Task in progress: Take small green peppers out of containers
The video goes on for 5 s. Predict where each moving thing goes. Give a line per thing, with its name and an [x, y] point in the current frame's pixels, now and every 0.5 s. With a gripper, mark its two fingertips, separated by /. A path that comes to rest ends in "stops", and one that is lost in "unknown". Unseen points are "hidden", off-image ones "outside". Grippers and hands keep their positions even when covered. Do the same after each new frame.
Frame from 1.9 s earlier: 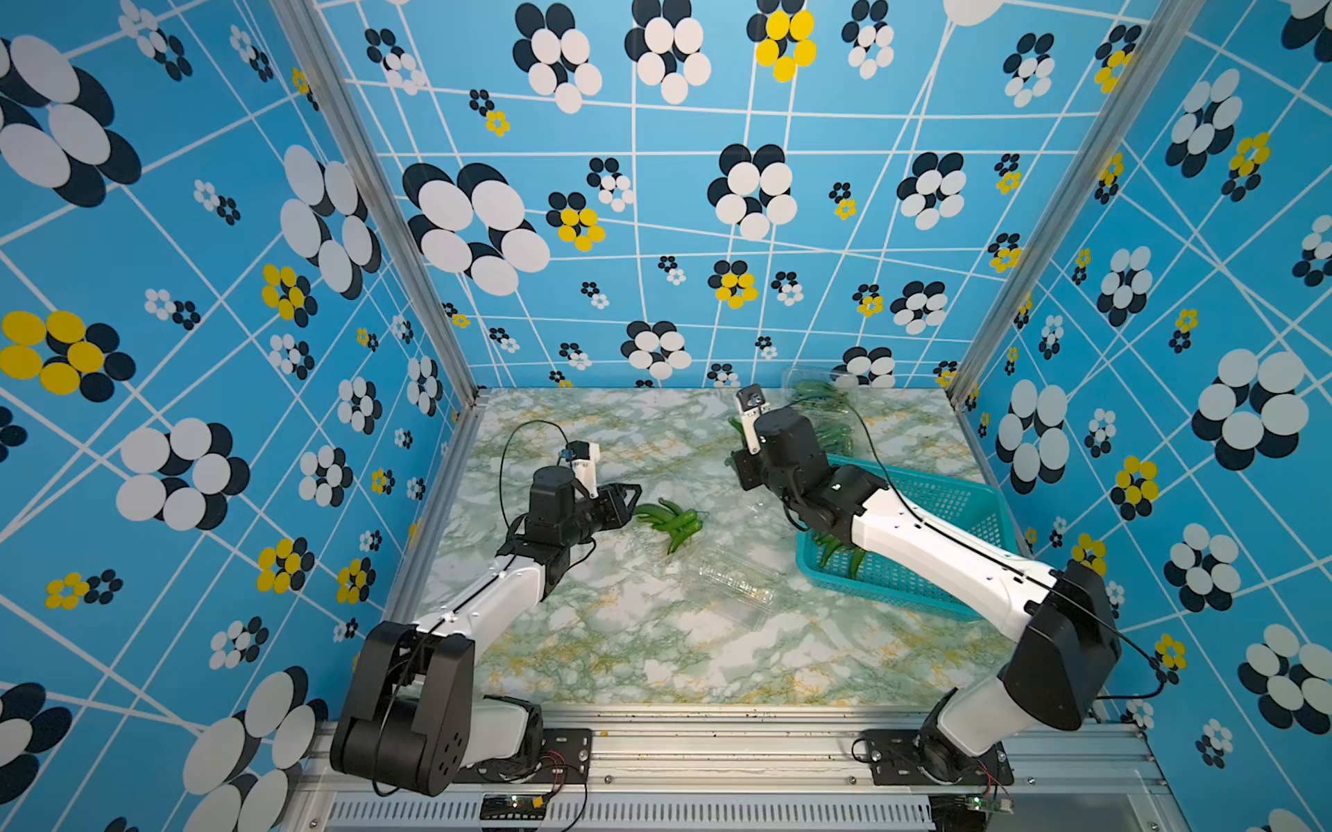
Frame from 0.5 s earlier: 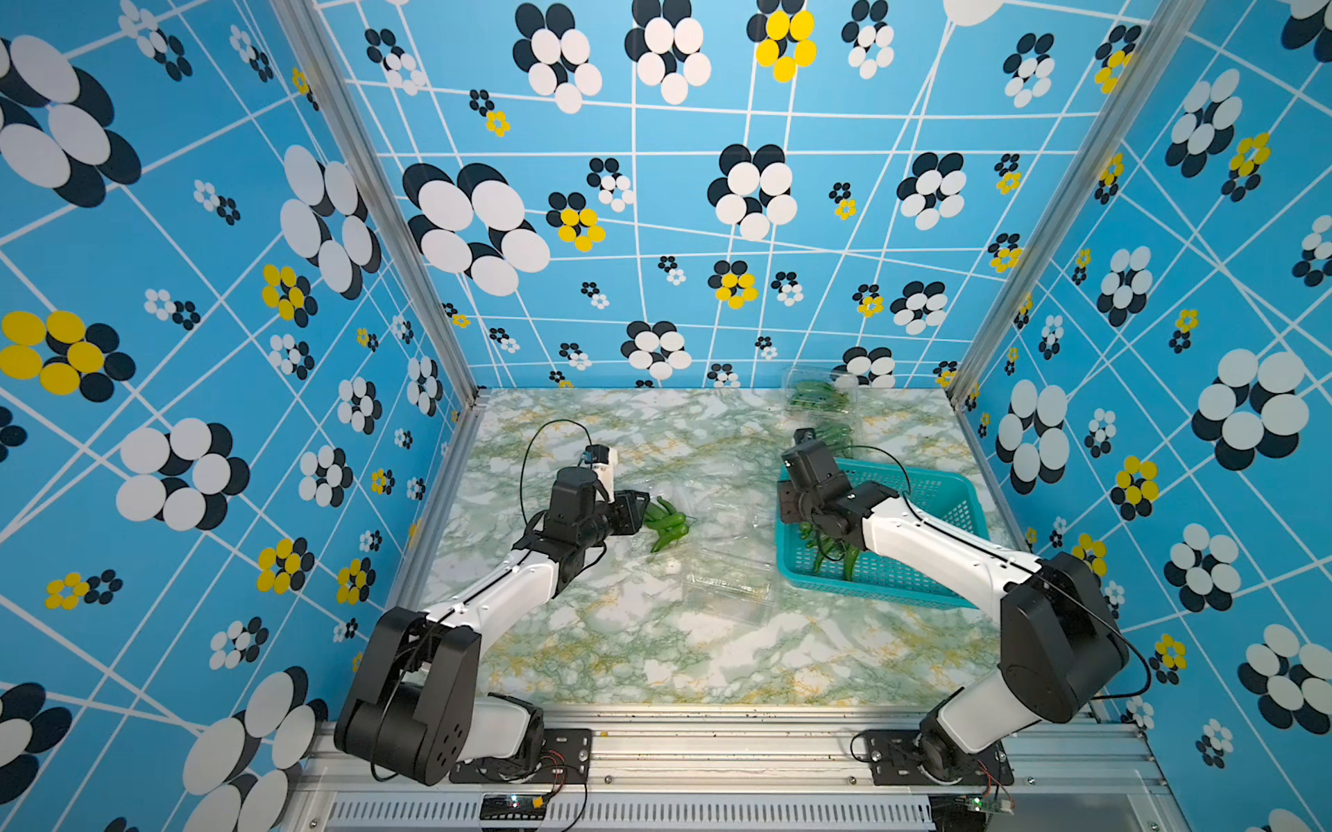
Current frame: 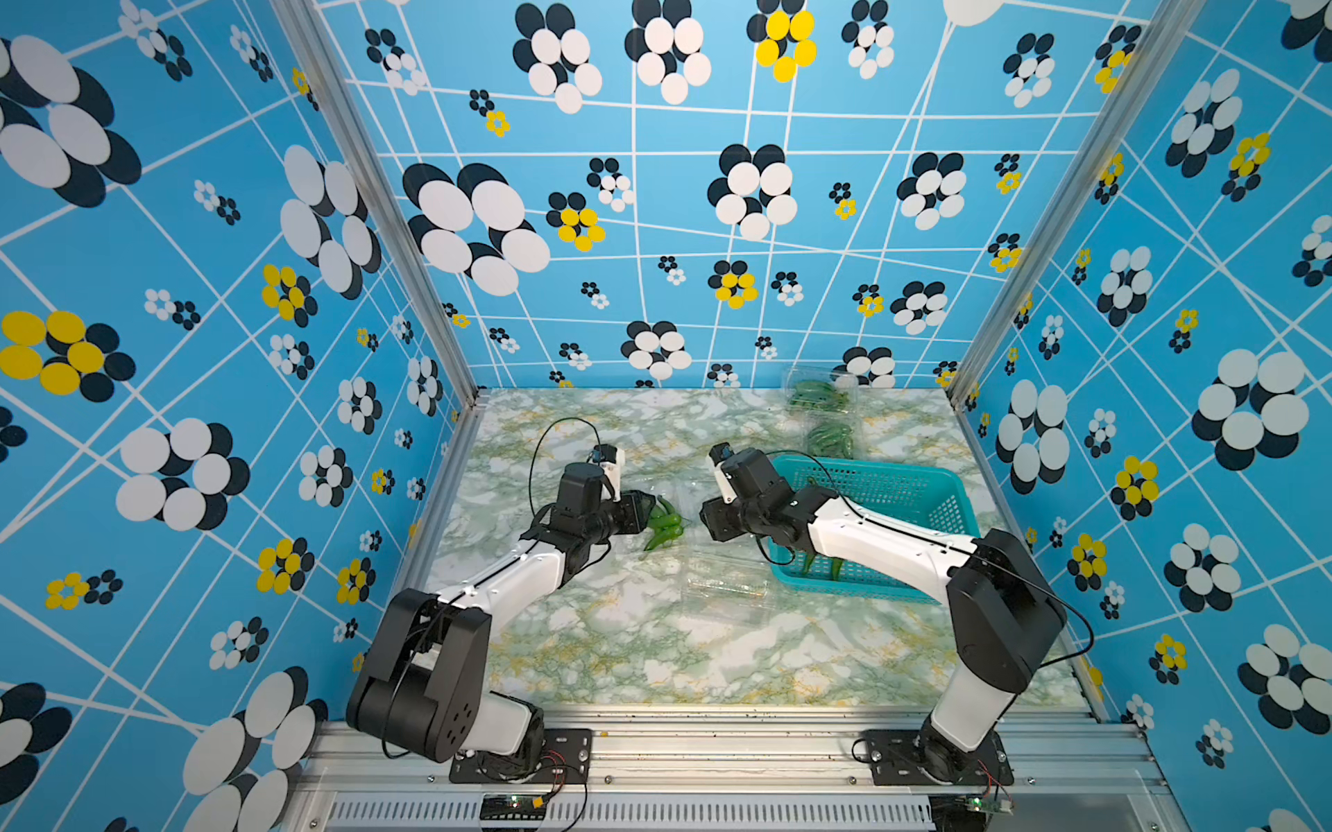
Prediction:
small green pepper: [664, 530] [662, 530] [661, 531] [659, 533] [659, 532] [681, 511] [752, 470] [798, 524] [808, 535] [810, 537] hidden
robot's left gripper: [639, 501]/[655, 500] [641, 506]/[657, 505] [643, 507]/[659, 506] [644, 507]/[659, 506] [644, 507]/[659, 506] [646, 505]/[662, 504] [683, 507]/[697, 511] [705, 521]/[719, 527] [694, 518]/[710, 525] [681, 504]/[698, 510] [607, 492]/[626, 490]
robot's right gripper: [702, 516]/[725, 507] [680, 518]/[698, 510] [678, 520]/[691, 513] [680, 526]/[688, 522] [682, 524]/[682, 524] [686, 513]/[687, 513] [791, 460]/[791, 460] [822, 479]/[823, 479] [808, 491]/[825, 493] [804, 478]/[828, 482] [674, 508]/[688, 502]

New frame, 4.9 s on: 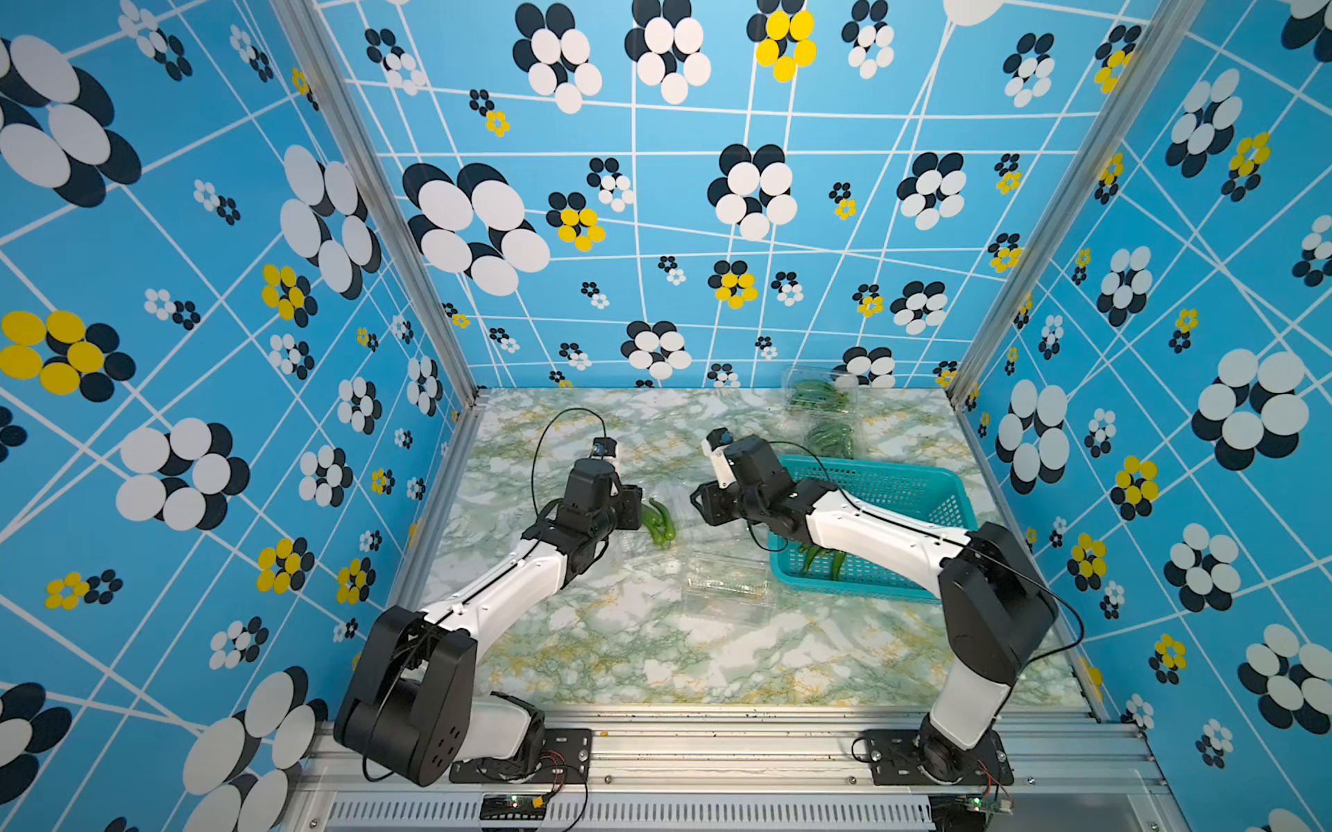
small green pepper: [653, 518] [639, 512] [637, 510] [633, 508] [633, 505] [635, 494] [693, 468] [769, 501] hidden [826, 501] [825, 500]
robot's left gripper: [622, 492]/[641, 492] [590, 503]/[608, 498] [594, 508]/[612, 503] [595, 508]/[613, 503] [596, 508]/[614, 503] [597, 506]/[615, 501] [617, 495]/[636, 492] [666, 504]/[684, 508] [669, 503]/[688, 508] [631, 497]/[653, 498] [568, 507]/[589, 498]
robot's right gripper: [693, 499]/[710, 494] [657, 526]/[669, 518] [644, 522]/[657, 512] [646, 527]/[656, 518] [649, 525]/[652, 522] [649, 516]/[653, 512] [706, 490]/[711, 487] [812, 482]/[819, 481] [825, 518]/[833, 517] [798, 514]/[824, 510] [672, 497]/[690, 487]

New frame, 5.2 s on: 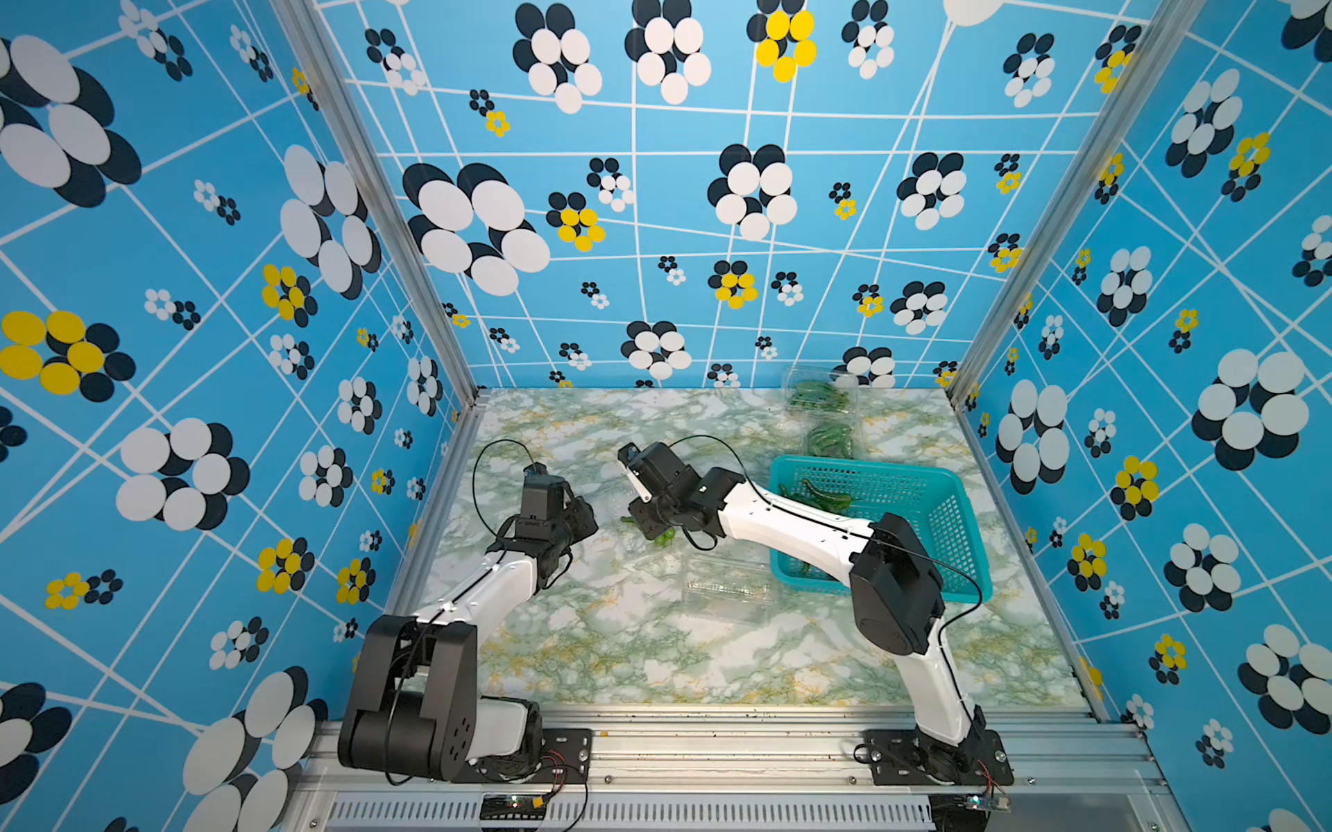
teal plastic basket: [874, 528] [874, 528] [874, 528] [874, 528] [874, 528] [874, 528] [874, 528] [874, 528] [874, 528] [874, 528] [909, 534]
small green pepper: hidden hidden hidden hidden hidden [810, 555] [810, 555] [810, 555] [810, 555] [810, 555] [843, 553]
small green pepper: hidden hidden hidden hidden hidden hidden [810, 537] [810, 537] [810, 537] [810, 537] [843, 535]
small green pepper: [656, 524] hidden hidden hidden hidden [705, 481] [785, 505] hidden hidden hidden [839, 522]
robot's left gripper: [571, 519]/[590, 509] [576, 520]/[595, 509] [579, 513]/[598, 504] [581, 513]/[600, 503] [583, 506]/[601, 496] [616, 502]/[635, 498] [661, 497]/[680, 499] [689, 470]/[708, 472] [729, 434]/[747, 434] [729, 440]/[746, 440] [726, 449]/[743, 449]
robot's right gripper: [637, 513]/[652, 502] [639, 534]/[650, 524] [651, 535]/[662, 525] [651, 532]/[655, 528] [658, 530]/[661, 527] [724, 490]/[728, 488] [814, 496]/[819, 495] [810, 509]/[836, 507] [732, 499]/[747, 495] [741, 497]/[753, 494] [782, 497]/[794, 495]

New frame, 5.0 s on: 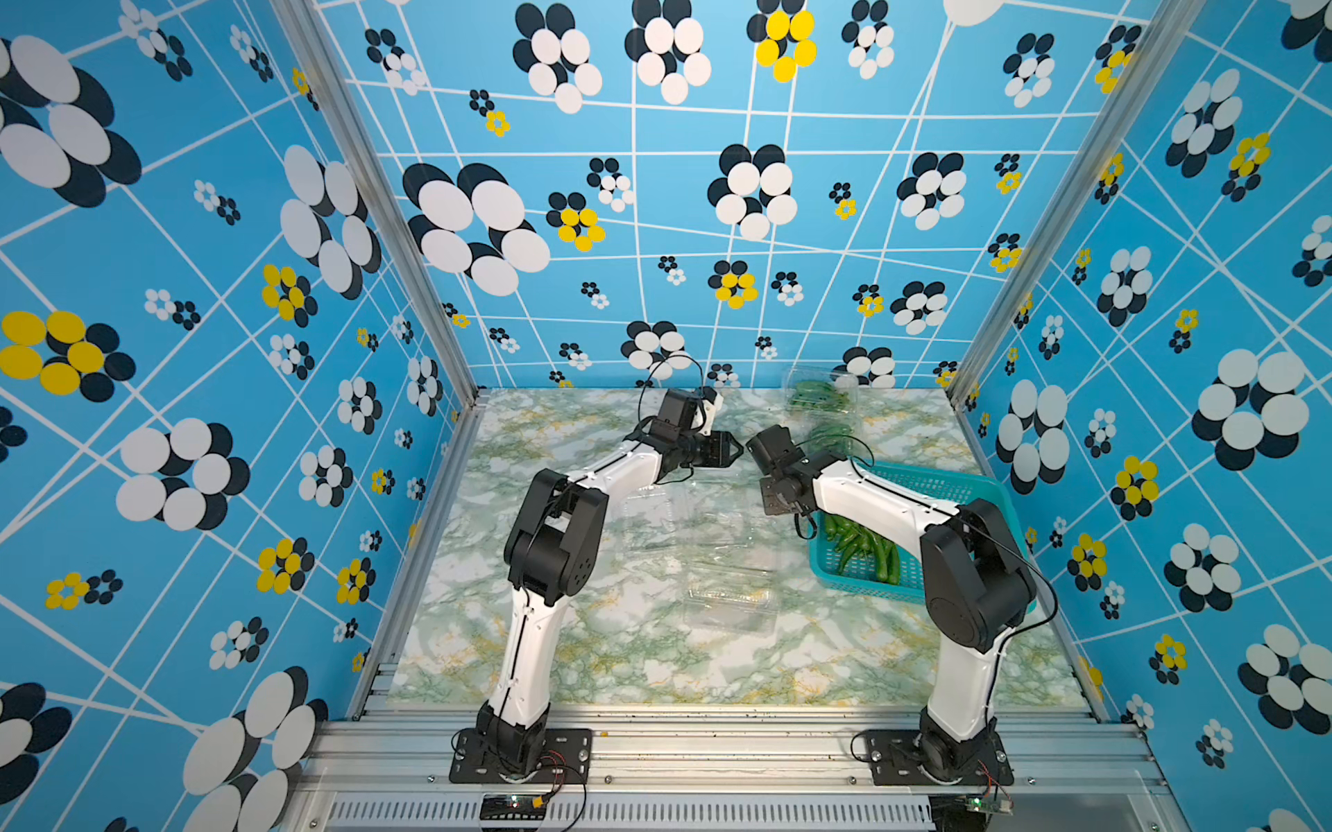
empty clear plastic clamshell: [730, 595] [730, 595] [730, 595] [730, 595] [730, 595] [730, 595] [730, 595] [730, 596] [721, 599] [680, 592] [612, 554]
clear clamshell of green peppers: [830, 437] [830, 437] [830, 440] [830, 441] [828, 441] [814, 449] [787, 467] [770, 477] stops
robot's left gripper: [726, 450]/[743, 450] [717, 460]/[734, 460] [712, 457]/[729, 458] [720, 463]/[738, 464] [716, 468]/[733, 468] [711, 474]/[729, 474] [701, 476]/[719, 476] [696, 489]/[714, 489] [698, 582]/[718, 587] [677, 598]/[697, 604] [636, 550]/[656, 550]
robot's right gripper: [785, 497]/[796, 495] [784, 468]/[805, 467] [831, 412]/[851, 418] [835, 425]/[861, 436] [819, 429]/[845, 440] [803, 440]/[828, 449] [769, 456]/[793, 463] [751, 481]/[776, 484] [764, 452]/[792, 455] [775, 482]/[802, 484] [789, 485]/[822, 484]

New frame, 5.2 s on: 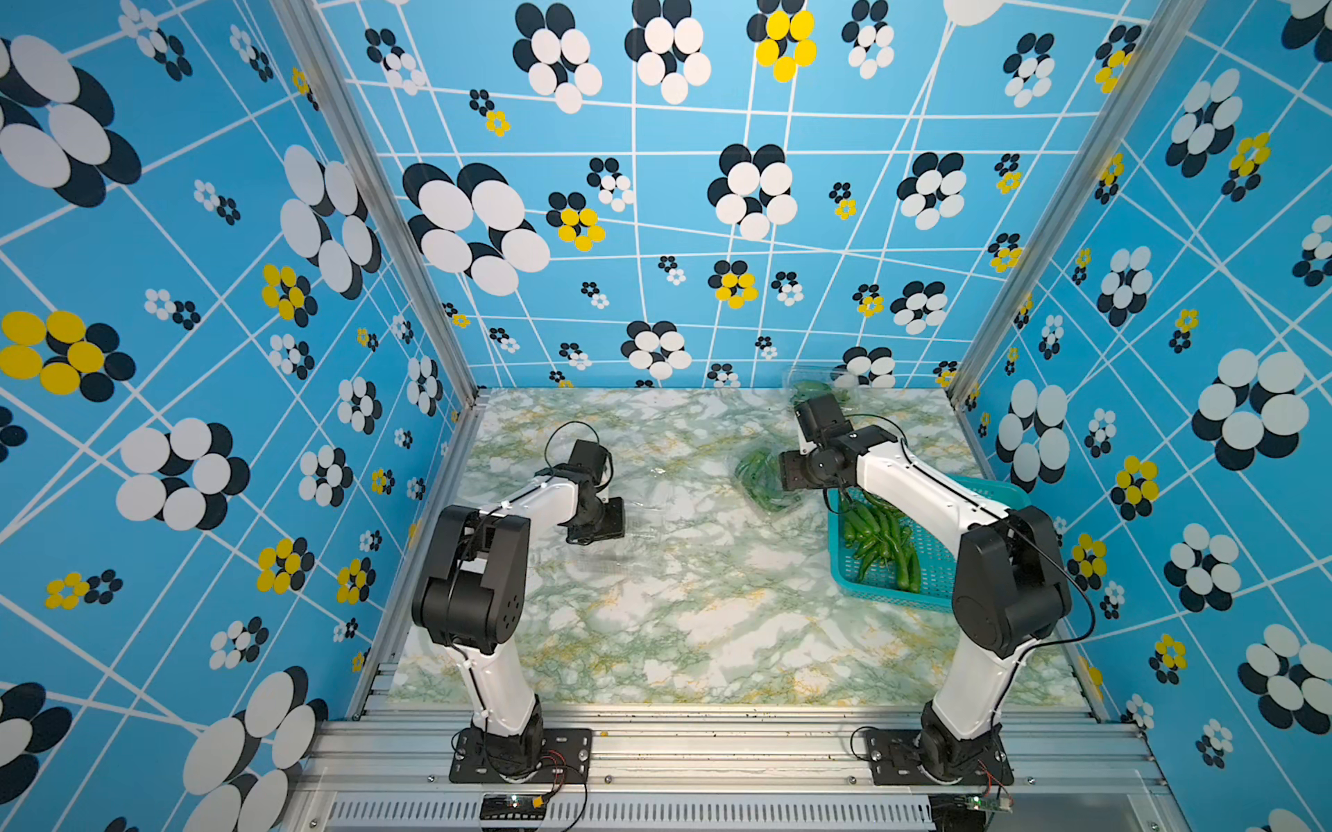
empty clear plastic clamshell: [589, 541] [558, 520] stops
clear clamshell of green peppers: [766, 480] [768, 483] [768, 485] [758, 493] [750, 500] [750, 502] [745, 503] stops
robot's left gripper: [605, 535]/[625, 532] [609, 495]/[628, 491] [622, 475]/[641, 472] [675, 487]/[693, 486] [684, 503]/[701, 501] [710, 512]/[726, 511] [684, 517]/[701, 514] [685, 508]/[700, 504] stops
robot's right gripper: [784, 476]/[817, 474] [773, 458]/[803, 453] [763, 462]/[790, 458] [756, 507]/[783, 505] [760, 509]/[791, 508] [745, 474]/[774, 474] [744, 484]/[772, 482] [740, 487]/[767, 485] stops

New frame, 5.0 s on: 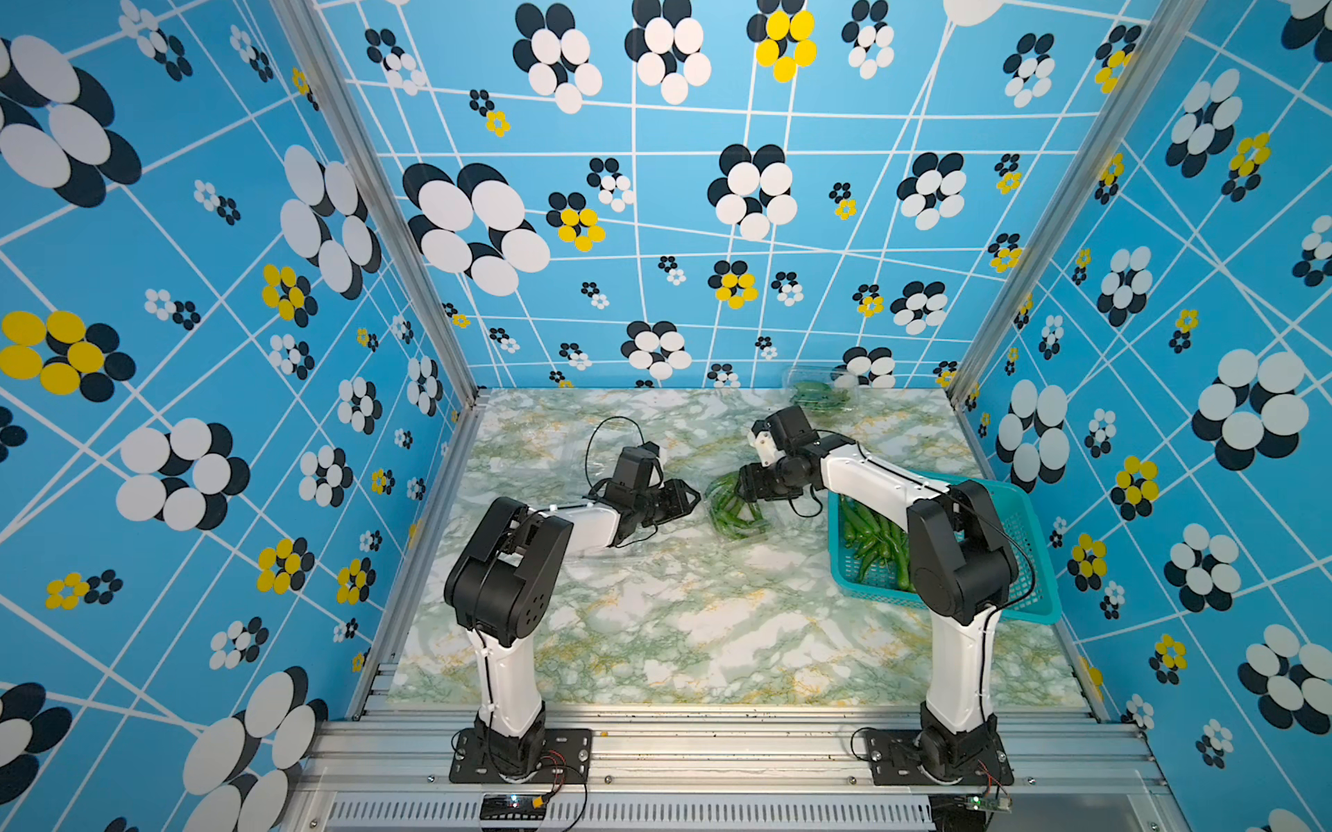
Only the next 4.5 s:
robot's right gripper: [736, 493]/[761, 492] [729, 499]/[752, 496] [733, 490]/[761, 485] [743, 482]/[771, 474] [709, 512]/[735, 497] [697, 522]/[723, 505] [696, 526]/[723, 510] [692, 536]/[719, 519] [687, 535]/[708, 523] [688, 532]/[705, 524]

